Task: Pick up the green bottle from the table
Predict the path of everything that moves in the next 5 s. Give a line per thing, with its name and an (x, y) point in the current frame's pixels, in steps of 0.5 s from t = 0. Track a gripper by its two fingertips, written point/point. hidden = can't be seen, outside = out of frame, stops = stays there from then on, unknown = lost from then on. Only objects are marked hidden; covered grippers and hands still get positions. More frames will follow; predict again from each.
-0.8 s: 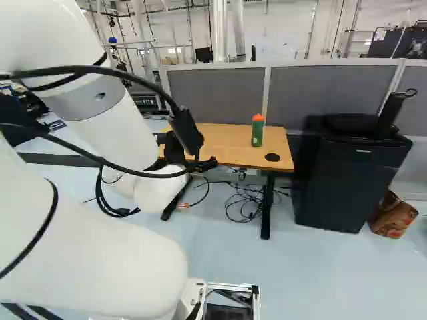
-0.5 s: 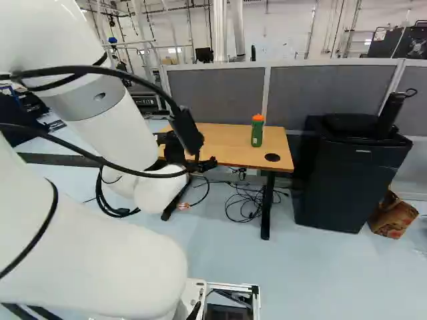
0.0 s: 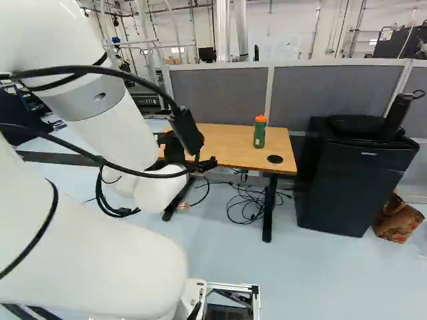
green bottle with orange cap: (260, 132) (242, 134) (234, 137) (226, 140) (223, 141) stops
black robot gripper: (173, 157)/(213, 158) (173, 157)/(213, 158) (174, 157)/(213, 157) (175, 156)/(213, 157) (178, 154)/(214, 155) (183, 151)/(216, 151) (191, 147)/(220, 148) (198, 145)/(223, 146) (206, 145)/(229, 145) (212, 144)/(232, 144) (214, 144)/(231, 144)

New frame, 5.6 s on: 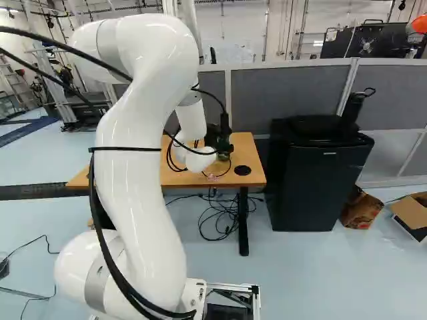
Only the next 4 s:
green bottle with orange cap: (223, 141) (221, 140) (219, 138) (216, 137) (213, 138) (211, 141) (208, 144) (204, 147) (197, 151)
black robot gripper: (217, 143)/(230, 143) (214, 142)/(228, 142) (212, 141)/(226, 141) (209, 141)/(225, 141) (205, 142)/(223, 142) (202, 145)/(221, 145) (199, 147)/(219, 147) (194, 151)/(215, 151) (187, 155)/(208, 155)

